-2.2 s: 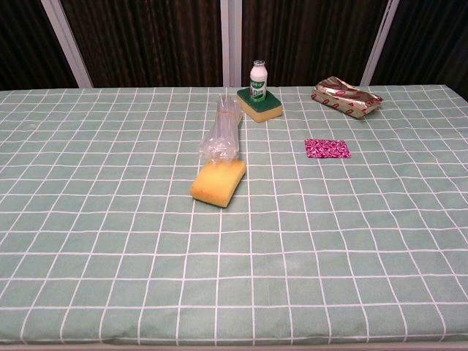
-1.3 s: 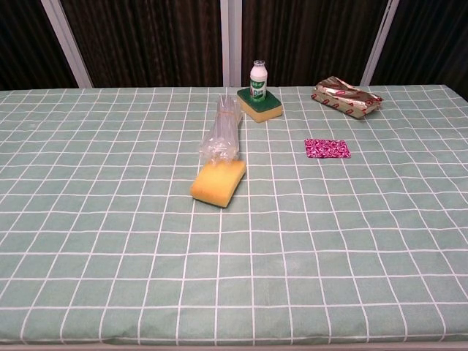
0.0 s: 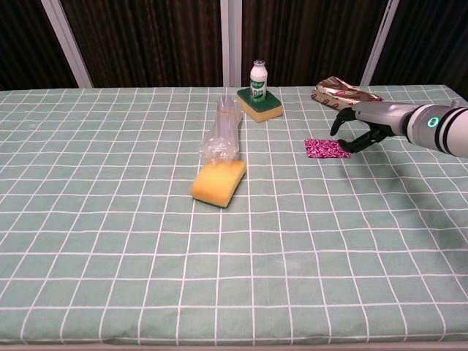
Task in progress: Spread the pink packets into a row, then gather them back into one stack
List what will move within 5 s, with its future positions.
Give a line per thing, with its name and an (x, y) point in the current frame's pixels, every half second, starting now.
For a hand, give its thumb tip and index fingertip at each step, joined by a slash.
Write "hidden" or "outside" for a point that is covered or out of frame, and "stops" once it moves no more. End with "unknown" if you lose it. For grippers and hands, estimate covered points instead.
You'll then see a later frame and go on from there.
pink patterned packet: (327, 148) (327, 149) (327, 153) (333, 168) (338, 175) (338, 175) (340, 177) (341, 181) (341, 181) (347, 195) (347, 195)
pink patterned packet: (327, 148) (327, 149) (327, 150) (330, 156) (331, 158) (331, 158) (333, 163) (339, 172) stops
silver and black robot hand: (339, 142)/(332, 134) (327, 149)/(321, 141) (325, 156)/(319, 147) (336, 170)/(326, 160) (340, 165)/(331, 155) (328, 159)/(322, 150) (334, 170)/(326, 159) (347, 172)/(337, 161) (347, 185)/(336, 174) (355, 198)/(342, 186) (361, 194)/(347, 181)

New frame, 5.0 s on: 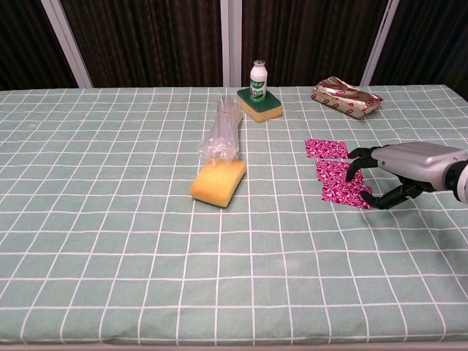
pink patterned packet: (347, 195) (347, 195) (347, 196) (347, 197) (353, 203) stops
pink patterned packet: (327, 148) (327, 148) (327, 148) (327, 148) (327, 148) (327, 148) (327, 148) (326, 148) (327, 147) (330, 144) (344, 159)
silver and black robot hand: (362, 194)/(348, 180) (351, 202)/(338, 190) (355, 194)/(342, 181) (342, 195)/(331, 183) (346, 181)/(335, 165) (337, 150)/(327, 125) (336, 154)/(323, 130) (336, 158)/(326, 137) (336, 157)/(328, 137) (342, 154)/(333, 132) (357, 172)/(348, 148)

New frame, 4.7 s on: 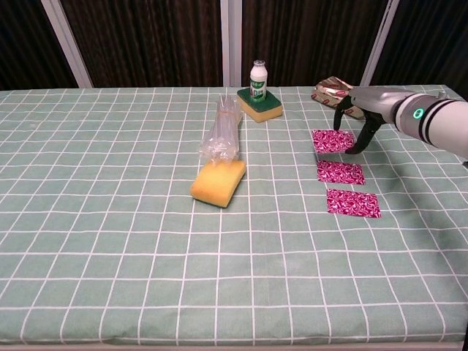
pink patterned packet: (340, 172) (340, 172) (340, 172) (340, 172) (340, 172) (340, 172) (340, 172) (340, 171) (342, 167) (344, 167) (351, 195)
pink patterned packet: (333, 141) (353, 175) (355, 191) (350, 198) (350, 203) stops
silver and black robot hand: (347, 152)/(336, 129) (366, 189)/(358, 165) (367, 206)/(361, 180) (362, 212)/(353, 185) (363, 204)/(352, 177) (356, 190)/(348, 163) (341, 185)/(336, 160) (338, 184)/(334, 160) (341, 178)/(336, 155) (345, 179)/(339, 155) (352, 208)/(347, 183)

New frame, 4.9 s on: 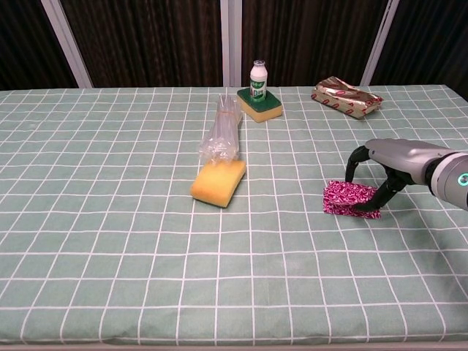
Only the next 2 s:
silver and black robot hand: (354, 207)/(348, 182) (346, 210)/(341, 185) (359, 192)/(352, 157) (369, 177)/(361, 135) outside

